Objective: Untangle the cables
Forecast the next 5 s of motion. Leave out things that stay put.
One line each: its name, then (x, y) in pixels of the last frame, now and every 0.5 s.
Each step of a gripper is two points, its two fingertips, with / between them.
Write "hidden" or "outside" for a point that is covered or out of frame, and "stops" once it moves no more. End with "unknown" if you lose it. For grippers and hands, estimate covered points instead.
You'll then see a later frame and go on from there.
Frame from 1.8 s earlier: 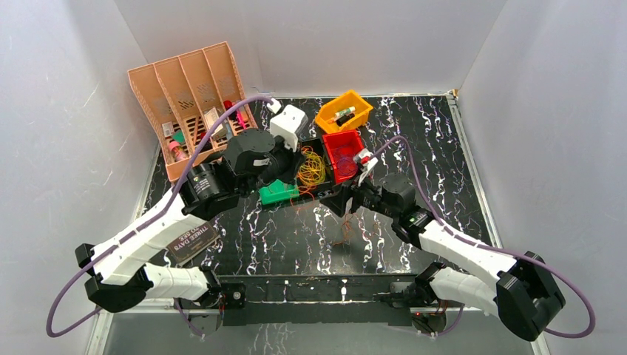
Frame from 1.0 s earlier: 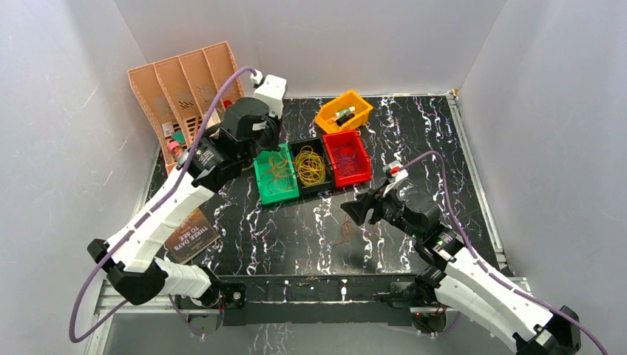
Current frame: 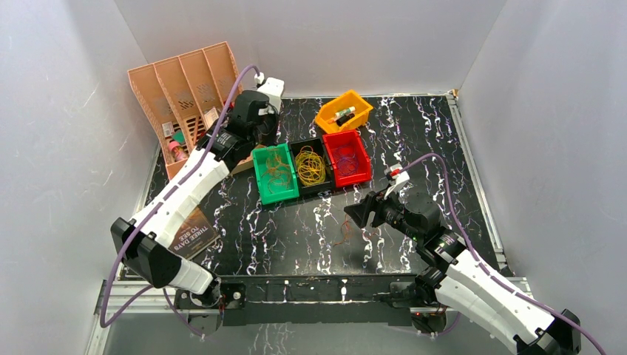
robot's left gripper: (271, 128)/(273, 129) (269, 140)/(271, 140) (274, 156)/(275, 156) (273, 164)/(275, 164) (275, 171)/(277, 171) (273, 169)/(279, 170) (266, 156)/(281, 158) (270, 156)/(288, 159) (324, 201)/(338, 207) (341, 218)/(351, 221) (346, 221)/(351, 222)
robot's right gripper: (345, 207)/(360, 200) (345, 207)/(360, 201) (344, 207)/(359, 201) (346, 208)/(361, 203) (346, 210)/(361, 204) (347, 209)/(362, 204) (352, 210)/(370, 208) (360, 210)/(379, 212) (369, 206)/(387, 211) stops

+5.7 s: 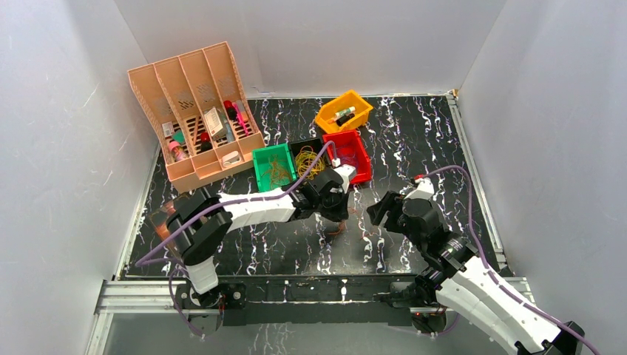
thin orange cable: (340, 225) (335, 213) (330, 201) (319, 191) (295, 182) (283, 176) (280, 173) (278, 169) (277, 170) stops
robot's left gripper: (347, 216)/(348, 217) (340, 202)/(341, 203) (339, 203)/(340, 203) (332, 196)/(333, 196) (304, 172)/(306, 173) (285, 155)/(287, 155) (271, 131)/(272, 131) (265, 121)/(266, 121) (263, 122)/(265, 122) (263, 134)/(264, 135) (270, 148)/(271, 149)
robot's right gripper: (369, 209)/(387, 213) (345, 216)/(360, 212) (342, 207)/(353, 205) (350, 203)/(350, 203) (354, 202)/(354, 202) (351, 209)/(358, 206) stops

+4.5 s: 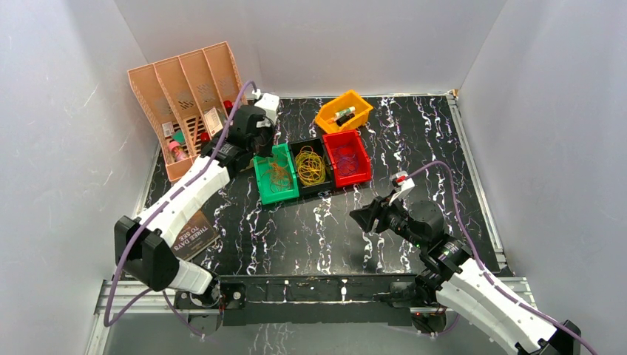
robot's left gripper: (267, 142)/(269, 142) (272, 154)/(273, 154) (276, 173)/(278, 173) (275, 180)/(277, 180) (265, 168)/(278, 170) (265, 156)/(283, 159) (271, 167)/(276, 168) (266, 169)/(276, 170) (264, 151)/(280, 154) (289, 166)/(303, 173) (268, 166)/(288, 172)
robot's right gripper: (350, 212)/(362, 207) (350, 212)/(362, 207) (351, 212)/(363, 207) (351, 211)/(363, 207) (351, 211)/(363, 207) (351, 211)/(363, 207) (351, 211)/(363, 207) (352, 211)/(364, 207) (362, 200)/(376, 199) (361, 203)/(375, 202) (368, 190)/(384, 187)

